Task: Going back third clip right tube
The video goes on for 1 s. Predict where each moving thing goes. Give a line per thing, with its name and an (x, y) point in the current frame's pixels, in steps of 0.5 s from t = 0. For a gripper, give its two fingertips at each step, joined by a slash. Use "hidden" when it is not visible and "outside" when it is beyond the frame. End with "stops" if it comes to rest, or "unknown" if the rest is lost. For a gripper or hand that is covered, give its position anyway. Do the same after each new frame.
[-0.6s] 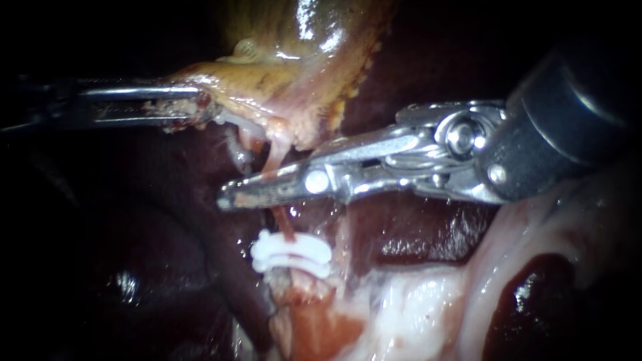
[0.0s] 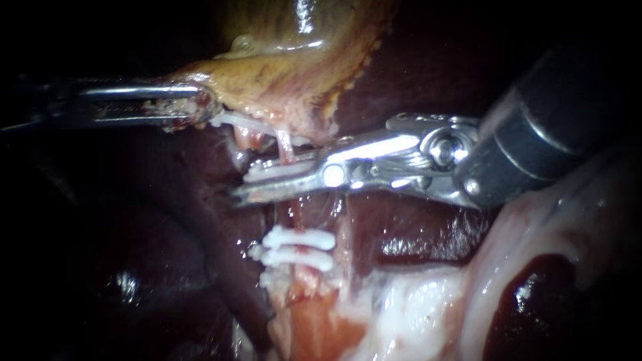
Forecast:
right gripper: (247, 169)/(233, 198) (298, 159)/(290, 206) (369, 166)/(363, 228)

